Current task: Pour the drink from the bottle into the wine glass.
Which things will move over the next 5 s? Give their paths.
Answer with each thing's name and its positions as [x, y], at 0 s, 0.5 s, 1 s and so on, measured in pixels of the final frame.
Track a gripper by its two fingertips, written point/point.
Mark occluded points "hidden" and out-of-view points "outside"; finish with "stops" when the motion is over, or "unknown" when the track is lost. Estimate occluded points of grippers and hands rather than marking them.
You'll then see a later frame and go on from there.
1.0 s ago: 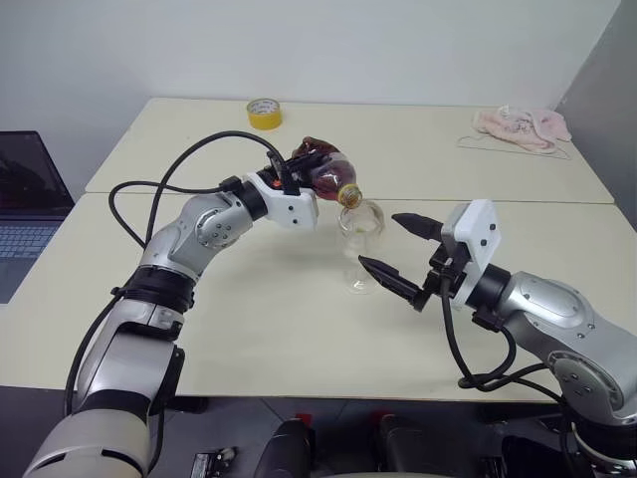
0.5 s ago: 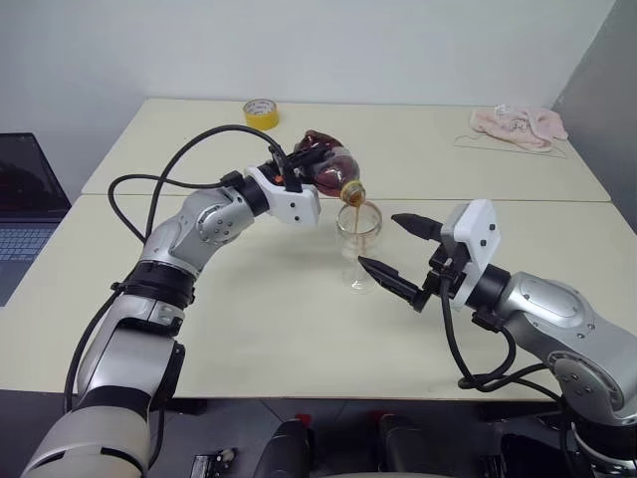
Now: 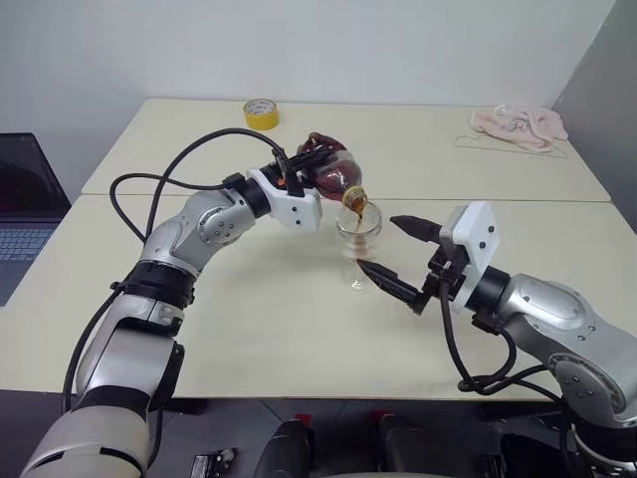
plastic bottle of dark drink: [329, 168] [329, 165] [328, 165] [328, 166] [328, 166] [322, 164] [315, 162] [285, 170] [239, 202] [223, 224] [221, 228]
left gripper: [332, 151]/[322, 179] [331, 148]/[322, 177] [330, 147]/[322, 176] [330, 147]/[322, 176] [330, 147]/[322, 176] [317, 148]/[319, 176] [304, 149]/[316, 175] [270, 164]/[295, 182] [222, 203]/[254, 208] [205, 224]/[237, 227] [203, 228]/[236, 230]
right gripper: [356, 260]/[389, 218] [373, 262]/[405, 221] [378, 264]/[409, 221] [380, 266]/[409, 220] [382, 268]/[409, 219] [378, 268]/[405, 219] [373, 268]/[401, 219] [361, 273]/[390, 223] [348, 275]/[377, 228] [337, 284]/[364, 238] [334, 291]/[361, 246]

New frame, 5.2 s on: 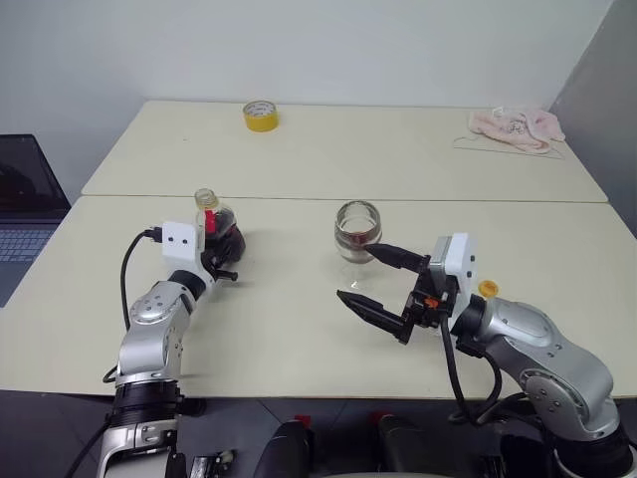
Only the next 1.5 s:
left gripper: [203, 228]/[236, 230] [187, 223]/[237, 222] [167, 243]/[228, 241] [152, 263]/[219, 261]
right gripper: [336, 291]/[363, 247] [336, 293]/[363, 247] [371, 279]/[404, 247] [406, 267]/[445, 248]

